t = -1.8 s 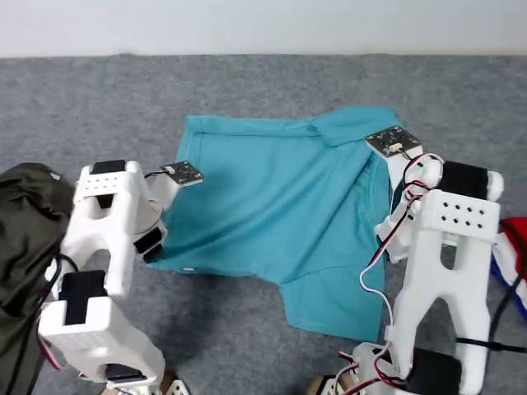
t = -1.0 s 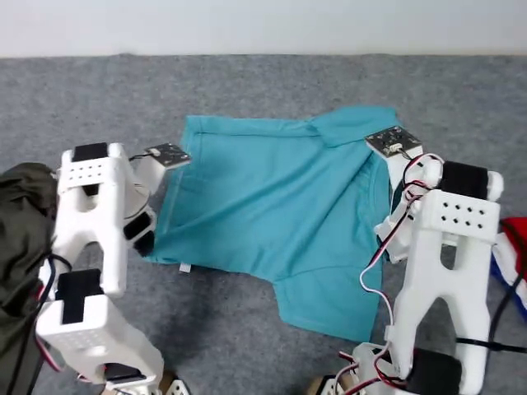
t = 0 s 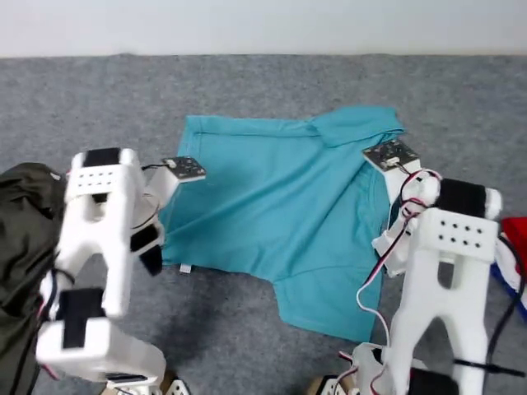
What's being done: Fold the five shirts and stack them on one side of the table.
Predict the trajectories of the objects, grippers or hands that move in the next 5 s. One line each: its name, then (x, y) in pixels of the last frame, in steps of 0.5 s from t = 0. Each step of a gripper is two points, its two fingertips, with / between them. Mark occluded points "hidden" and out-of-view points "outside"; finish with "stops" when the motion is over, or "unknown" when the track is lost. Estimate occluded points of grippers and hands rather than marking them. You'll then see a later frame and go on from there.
teal T-shirt: (283, 208) (283, 208) (283, 208) (283, 208) (283, 204) (283, 204) (283, 204) (283, 204) (282, 204) (270, 204) (270, 204)
left gripper: (155, 276)/(125, 260) (142, 267)/(118, 253) (146, 268)/(122, 251) (162, 274)/(134, 253) (148, 262)/(133, 249) (146, 261)/(141, 257) stops
right gripper: (389, 273)/(408, 267) (385, 286)/(405, 278) (383, 291)/(403, 283) (383, 291)/(403, 283) (383, 291)/(403, 283) (352, 302)/(372, 290) (347, 314)/(367, 302) (347, 313)/(363, 302) (349, 302)/(360, 296) (348, 296)/(355, 292) (342, 315)/(359, 303)

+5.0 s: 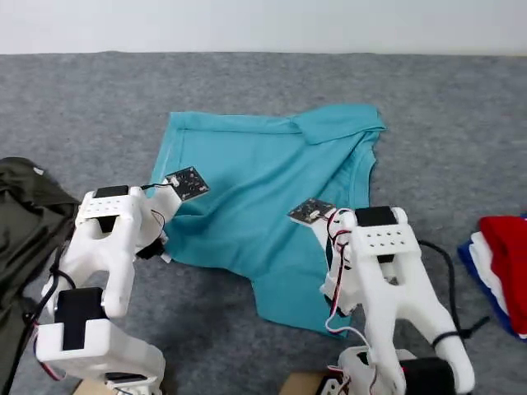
teal T-shirt: (270, 204) (266, 205) (263, 207) (260, 209) (265, 201) (268, 177) (238, 175) (261, 208) (265, 237) (257, 251) (273, 235)
left gripper: (146, 259)/(142, 256) (146, 259)/(142, 256) (146, 259)/(142, 256) (146, 259)/(142, 256) (145, 240)/(140, 236) (149, 191)/(143, 186) (110, 125)/(101, 119) (52, 141)/(39, 133) (29, 178)/(18, 172) (68, 171)/(54, 166) (140, 162)/(132, 159)
right gripper: (342, 315)/(359, 303) (330, 316)/(348, 303) (318, 316)/(337, 303) (314, 313)/(323, 307) (331, 297)/(337, 293) (357, 256)/(363, 251) (398, 199)/(406, 194) (494, 174)/(503, 169) (503, 191)/(509, 185) (461, 181)/(473, 176) (399, 140)/(405, 135)

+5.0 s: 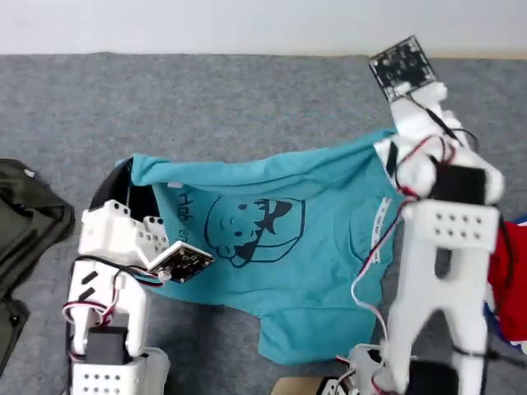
teal T-shirt: (273, 235) (273, 232) (266, 210) (270, 184) (269, 180) (268, 190) (268, 204) (270, 212) (271, 219) (272, 223) (272, 227)
left gripper: (140, 162)/(132, 159) (143, 159)/(136, 155) (152, 106)/(145, 101) (170, 104)/(164, 100) (160, 109)/(154, 105) (160, 132)/(154, 128) (161, 160)/(156, 156) (160, 175)/(155, 172) (158, 190)/(153, 187) (158, 197)/(153, 194) (158, 201)/(153, 198)
right gripper: (399, 140)/(405, 135) (376, 125)/(383, 121) (373, 107)/(380, 103) (369, 69)/(375, 65) (341, 62)/(348, 58) (340, 87)/(346, 83) (344, 120)/(351, 116) (354, 172)/(360, 168) (363, 223)/(370, 219) (362, 256)/(369, 252) (359, 284)/(366, 279)

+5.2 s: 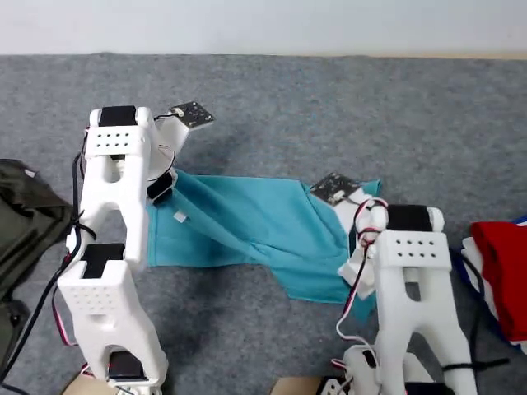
teal T-shirt: (272, 228) (270, 226) (269, 202) (272, 176) (281, 147) (278, 137) (272, 165) (275, 188) (273, 171) (265, 145) (260, 149)
left gripper: (158, 203)/(153, 200) (151, 202)/(146, 198) (149, 148)/(144, 144) (145, 101)/(138, 97) (135, 59)/(126, 54) (100, 39)/(89, 33) (92, 60)/(82, 54) (129, 96)/(121, 91) (151, 97)/(145, 93) (143, 55)/(138, 51) (136, 62)/(131, 57)
right gripper: (358, 295)/(365, 290) (379, 265)/(385, 261) (388, 172)/(395, 168) (401, 102)/(408, 97) (419, 66)/(428, 61) (444, 52)/(455, 46) (448, 72)/(459, 66) (423, 85)/(431, 81) (394, 71)/(400, 67) (374, 45)/(381, 41) (358, 53)/(364, 49)

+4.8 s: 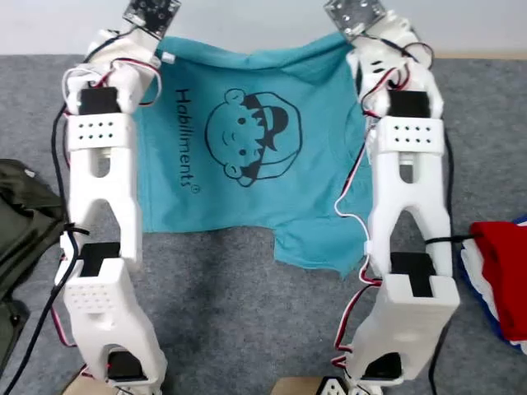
teal T-shirt: (260, 145) (259, 156) (262, 188) (262, 193) (261, 198) (260, 201) (259, 201) (259, 202) (257, 203) (251, 203) (251, 203)
left gripper: (138, 54)/(133, 50) (133, 72)/(128, 68) (140, 169)/(135, 165) (139, 185)/(134, 182) (141, 192)/(136, 189) (142, 192)/(137, 189) (140, 182)/(135, 178) (141, 178)/(133, 172) (148, 193)/(124, 180) (127, 192)/(100, 179) (88, 203)/(65, 203)
right gripper: (360, 43)/(366, 39) (354, 67)/(361, 63) (357, 160)/(363, 156) (360, 189)/(366, 185) (352, 225)/(358, 221) (350, 239)/(359, 233) (360, 220)/(375, 211) (367, 206)/(387, 193) (367, 207)/(387, 194) (364, 209)/(385, 197) (346, 191)/(369, 188)

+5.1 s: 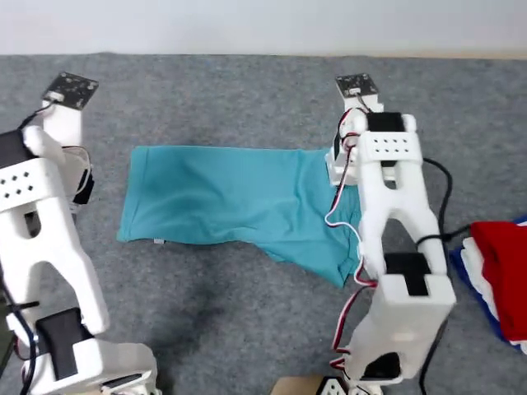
teal T-shirt: (251, 203) (251, 203) (251, 203) (251, 203) (251, 203) (252, 202) (253, 201) (256, 197) (257, 196) stops
left gripper: (81, 206)/(58, 207) (92, 207)/(69, 207) (100, 207)/(77, 207) (100, 207)/(77, 207) (100, 207)/(77, 207) (100, 207)/(77, 207) (101, 209)/(78, 209) (102, 215)/(79, 214) (102, 217)/(79, 216) stops
right gripper: (343, 188)/(366, 186) (330, 185)/(353, 182) (321, 183)/(344, 179) (330, 183)/(347, 180) (339, 180)/(350, 179) (342, 171)/(348, 170) (345, 165)/(350, 164) (357, 147)/(363, 146) (360, 142)/(366, 141) (363, 137)/(368, 136) (365, 133)/(371, 132)

